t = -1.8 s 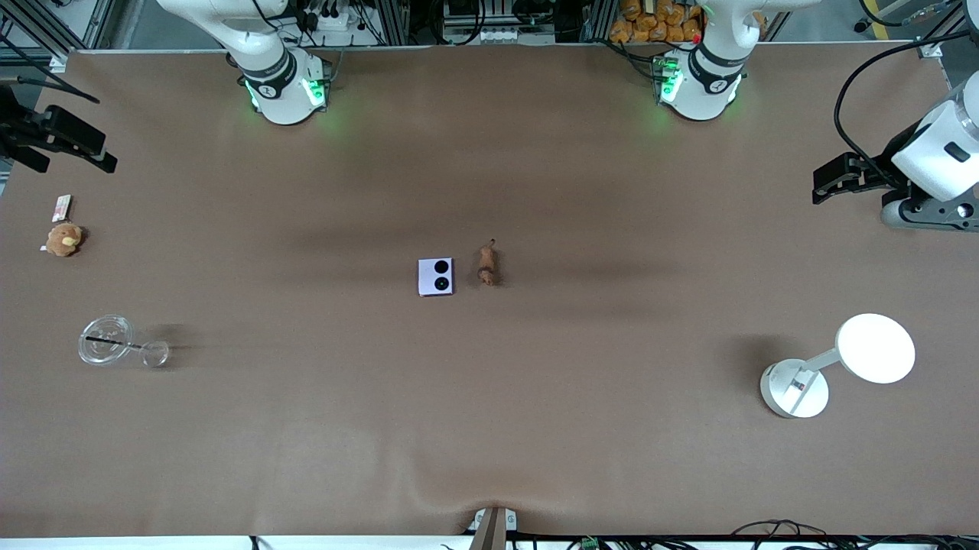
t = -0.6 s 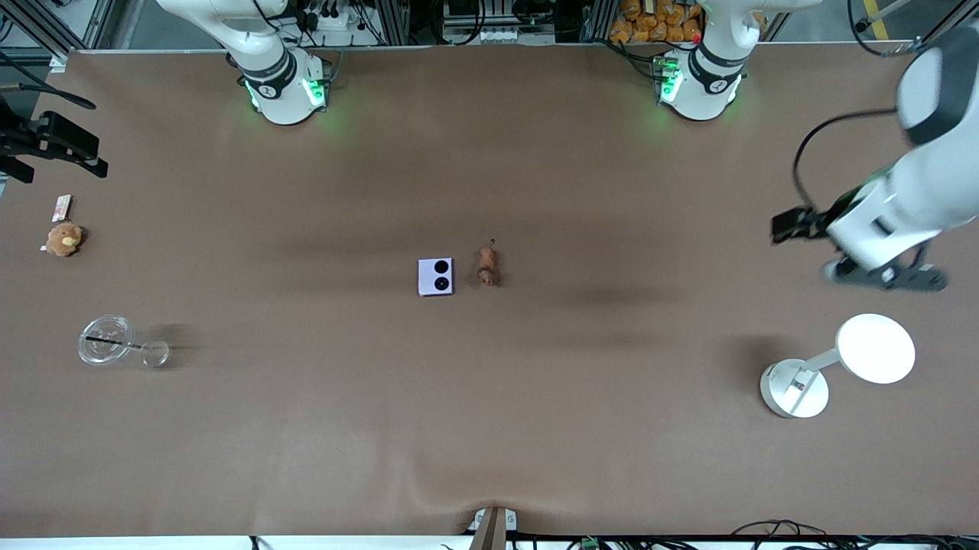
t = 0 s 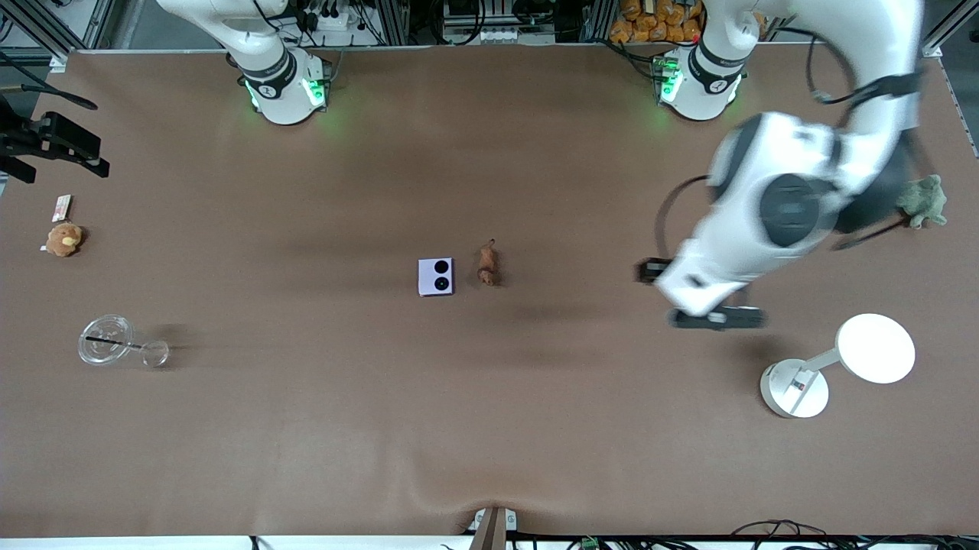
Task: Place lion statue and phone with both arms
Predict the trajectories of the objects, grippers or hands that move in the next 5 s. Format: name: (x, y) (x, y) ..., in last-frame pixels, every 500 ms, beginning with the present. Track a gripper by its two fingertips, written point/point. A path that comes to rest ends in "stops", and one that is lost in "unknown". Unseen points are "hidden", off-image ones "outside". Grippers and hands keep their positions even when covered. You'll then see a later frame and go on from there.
brown lion statue: (488, 264) (488, 264) hidden hidden hidden hidden hidden (716, 357) (725, 365) stops
robot's left gripper: (646, 281)/(699, 281) (545, 272)/(590, 269) (479, 264)/(521, 260) (470, 275)/(509, 270) (480, 272)/(495, 271) (539, 307)/(555, 301) (677, 350)/(695, 346) (700, 366)/(717, 366) (720, 382)/(738, 383) (718, 384)/(765, 386) (755, 324)/(807, 325)
robot's right gripper: (38, 177)/(106, 172) (38, 177)/(106, 172) (37, 176)/(105, 171) (47, 182)/(113, 176) (79, 202)/(139, 196) (130, 219)/(185, 208) (217, 242)/(264, 228) (311, 245)/(360, 245) (379, 256)/(423, 259) (413, 269)/(453, 269) (413, 272)/(451, 271)

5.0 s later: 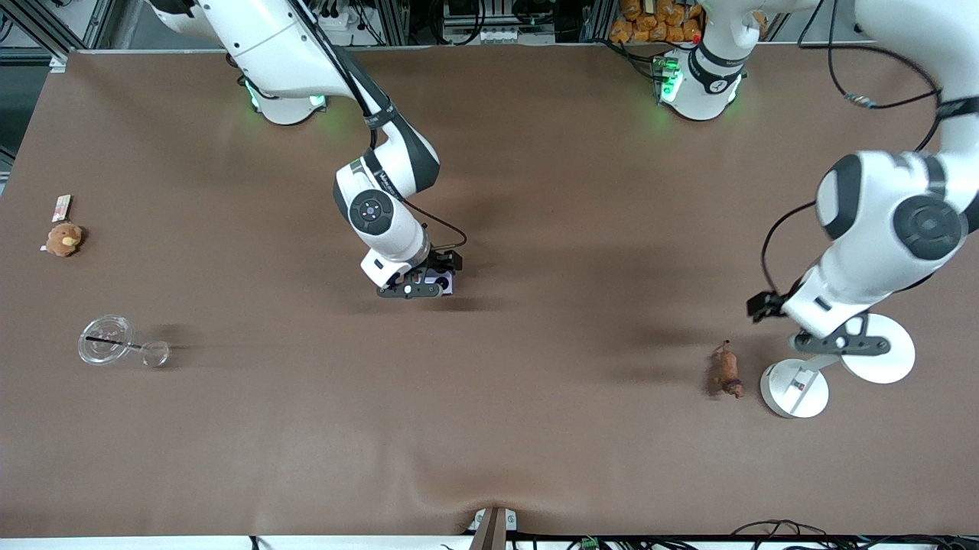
lavender folded phone: (436, 277) (436, 277) (436, 277) (432, 276) (394, 280) (307, 298) (266, 300) (246, 316) (226, 331) (213, 342) (216, 342)
robot's left gripper: (758, 321)/(810, 322) (791, 279)/(850, 285) (821, 214)/(886, 221) (831, 186)/(898, 193) (844, 185)/(913, 191) (850, 187)/(919, 192) (846, 189)/(915, 194) stops
robot's right gripper: (414, 272)/(452, 271) (422, 275)/(460, 272) (418, 276)/(456, 270) (420, 276)/(452, 270) (379, 272)/(414, 270) (280, 292)/(315, 294) (244, 291)/(278, 296) (210, 318)/(242, 323) (201, 334)/(233, 338) (193, 335)/(230, 337) (183, 337)/(221, 340)

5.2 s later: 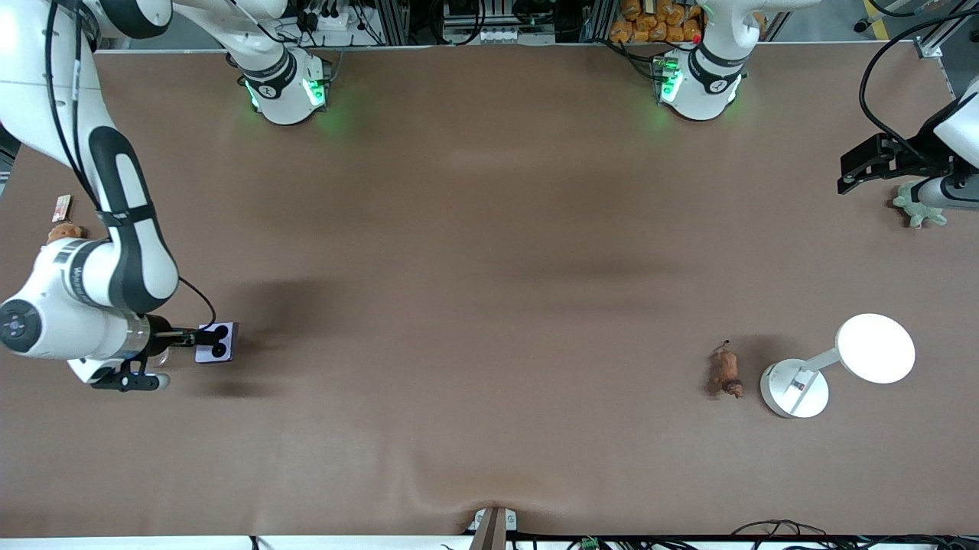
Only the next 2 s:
robot's right gripper: (174, 340)/(214, 340) (139, 348)/(187, 340) (86, 292)/(141, 278) (31, 180)/(97, 177) (37, 152)/(98, 156)

